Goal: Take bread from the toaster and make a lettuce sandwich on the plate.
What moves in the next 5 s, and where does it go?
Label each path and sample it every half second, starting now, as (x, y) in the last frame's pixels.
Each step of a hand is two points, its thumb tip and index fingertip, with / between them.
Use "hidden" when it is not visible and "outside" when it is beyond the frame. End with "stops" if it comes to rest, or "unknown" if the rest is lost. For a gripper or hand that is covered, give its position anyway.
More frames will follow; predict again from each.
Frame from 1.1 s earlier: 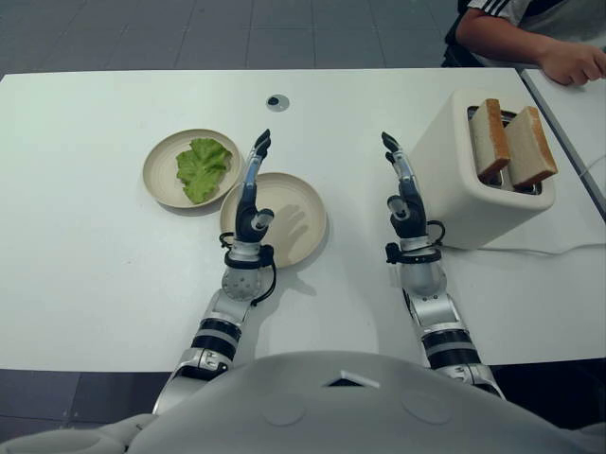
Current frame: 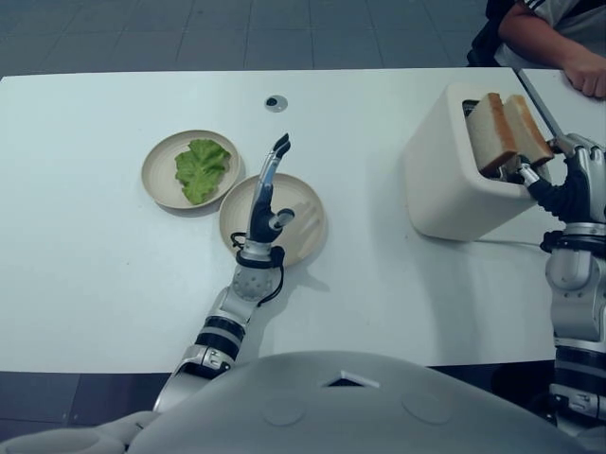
white bread slice: (524, 138) (323, 179) (282, 224) (282, 234) (281, 234) (283, 232) (282, 231) (282, 231) (282, 231) (281, 230) (276, 224)
white bread slice: (490, 136) (493, 138) (493, 138) (494, 137) (494, 137) (492, 138) (486, 135) (445, 119) (289, 210) (288, 220) (286, 212)
green lettuce leaf: (202, 169) (202, 169) (203, 168) (203, 166) (219, 148) (278, 207) (288, 222) (287, 223) (286, 224) (285, 223) (281, 215)
round beige plate: (273, 220) (274, 220) (280, 233) (283, 236) (282, 236) (284, 233) (283, 232) (283, 232) (283, 231) (282, 229) (279, 224)
left robot hand: (291, 214)/(287, 134) (199, 196)/(159, 85) (216, 182)/(189, 120) (216, 183)/(205, 139) (225, 172)/(216, 114) (289, 238)/(291, 183) (292, 250)/(301, 172) (223, 224)/(218, 114) (224, 232)/(216, 126) (282, 259)/(295, 215) (257, 220)/(262, 210)
right robot hand: (522, 161)/(548, 145) (353, 175)/(367, 157) (307, 216)/(309, 193) (318, 222)/(315, 174) (324, 218)/(322, 156) (458, 158)/(479, 87) (480, 159)/(519, 124) (472, 126)/(506, 93) (318, 184)/(322, 177) (314, 207)/(322, 201) (300, 237)/(294, 220)

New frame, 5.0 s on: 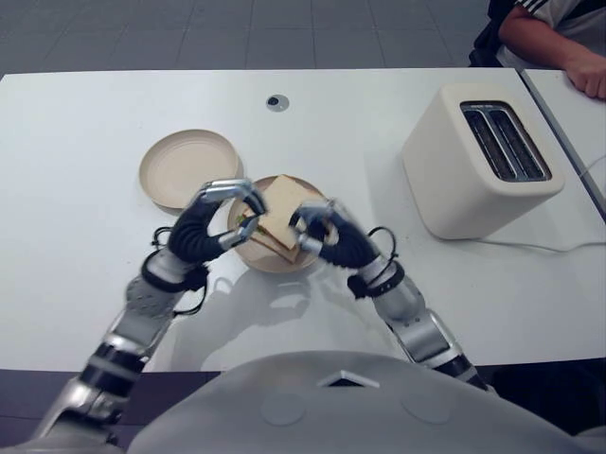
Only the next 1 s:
white bread slice: (276, 224) (292, 200) (308, 175)
white bread slice: (286, 212) (300, 188) (314, 164)
green lettuce leaf: (281, 215) (296, 192) (311, 170)
round beige plate: (279, 224) (295, 199) (311, 174)
left robot hand: (257, 220)/(262, 210) (231, 207)/(244, 169) (205, 194)/(225, 127)
right robot hand: (300, 237)/(294, 220) (350, 219)/(351, 176) (400, 201)/(408, 131)

